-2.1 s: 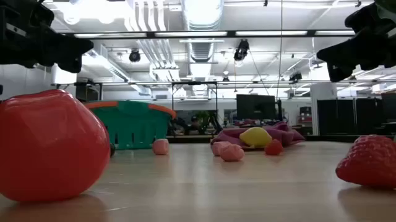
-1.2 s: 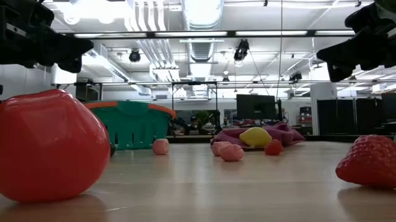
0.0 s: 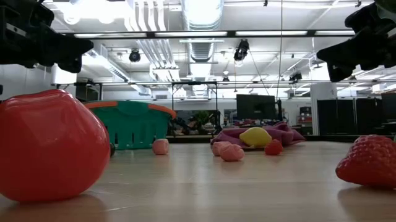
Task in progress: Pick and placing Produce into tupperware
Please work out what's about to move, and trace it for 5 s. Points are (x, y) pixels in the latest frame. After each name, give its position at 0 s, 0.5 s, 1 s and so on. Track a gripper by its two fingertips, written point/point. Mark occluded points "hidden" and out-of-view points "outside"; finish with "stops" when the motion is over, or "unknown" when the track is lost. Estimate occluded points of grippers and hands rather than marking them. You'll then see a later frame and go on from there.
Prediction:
robot's left gripper: (91, 47)/(91, 47) (91, 47)/(91, 47) (91, 47)/(91, 47) (91, 47)/(91, 47) (91, 47)/(91, 47) (91, 47)/(91, 47) (91, 43)/(91, 43) (97, 41)/(94, 39) (97, 31)/(92, 26) (98, 30)/(93, 27) (99, 32)/(95, 29)
robot's right gripper: (318, 55)/(318, 55) (318, 55)/(318, 55) (318, 55)/(318, 55) (318, 55)/(318, 55) (318, 55)/(318, 55) (317, 54)/(317, 54) (317, 35)/(317, 35) (310, 19)/(302, 31) (268, 28)/(268, 37) (254, 73)/(254, 76) (256, 106)/(254, 106)

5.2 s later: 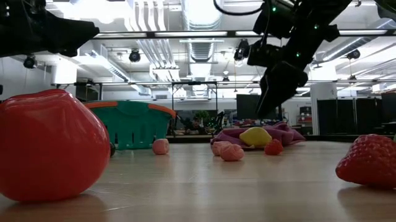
yellow lemon: (256, 137) (256, 137) (256, 137) (256, 137) (256, 137) (242, 115) (229, 93) (212, 76) (185, 75) (157, 74) (138, 87)
robot's right gripper: (258, 117)/(255, 116) (256, 127)/(251, 125) (256, 141)/(251, 137) (255, 141)/(251, 137) (254, 141)/(251, 138) (254, 140)/(251, 138) (245, 125)/(243, 124) (205, 57)/(207, 62) (182, 58)/(186, 62) (147, 69)/(152, 71) (130, 82)/(136, 84)

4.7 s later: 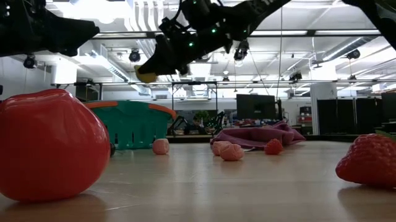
yellow lemon: (146, 74) (133, 96) hidden hidden hidden hidden hidden hidden (121, 134) hidden hidden
robot's right gripper: (140, 70)/(146, 73) (129, 94)/(134, 94) (129, 105)/(135, 104) (132, 108)/(137, 107) (136, 111)/(140, 110) (145, 108)/(149, 107) (149, 111)/(152, 110) (148, 111)/(152, 111) (148, 111)/(153, 110) (144, 89)/(149, 90) (165, 5)/(168, 13)

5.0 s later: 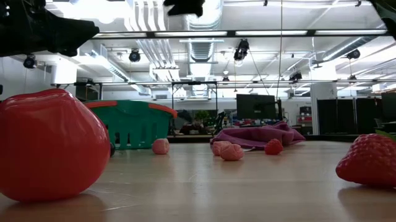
robot's right gripper: (165, 5)/(168, 13) outside outside/(251, 0) (266, 18)/(259, 34) (266, 61)/(261, 76) (252, 95)/(252, 104) (253, 106)/(256, 111) (261, 115)/(271, 119) (265, 126)/(274, 130) (264, 128)/(274, 131) (261, 150)/(270, 150)

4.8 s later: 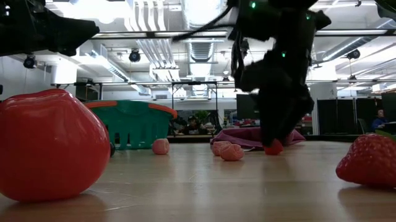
small red strawberry: (273, 147) (273, 147) (273, 147) (272, 147) (270, 146) (261, 137) (219, 95) (185, 67) (173, 55) (165, 50) (150, 74)
robot's right gripper: (265, 146)/(274, 147) (266, 151)/(274, 150) (270, 151)/(276, 151) (269, 151)/(272, 150) (269, 150)/(271, 150) (260, 142)/(262, 142) (214, 90)/(215, 93) (184, 70)/(185, 72) (173, 56)/(174, 58) (161, 51)/(163, 53) (137, 77)/(138, 78)

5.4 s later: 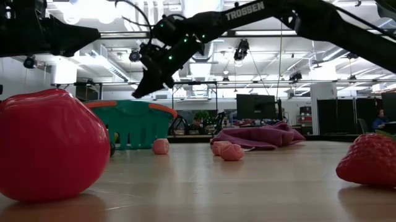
small red strawberry: (138, 93) hidden hidden (149, 140) (142, 143) stops
robot's right gripper: (135, 93)/(137, 94) (139, 103)/(140, 104) (138, 103)/(141, 104) (140, 89)/(143, 90) (176, 23)/(176, 28) (213, 4)/(210, 25) (206, 43)/(201, 56) (205, 92)/(201, 101) (213, 119)/(209, 125) (215, 134)/(212, 138) (222, 143)/(218, 146)

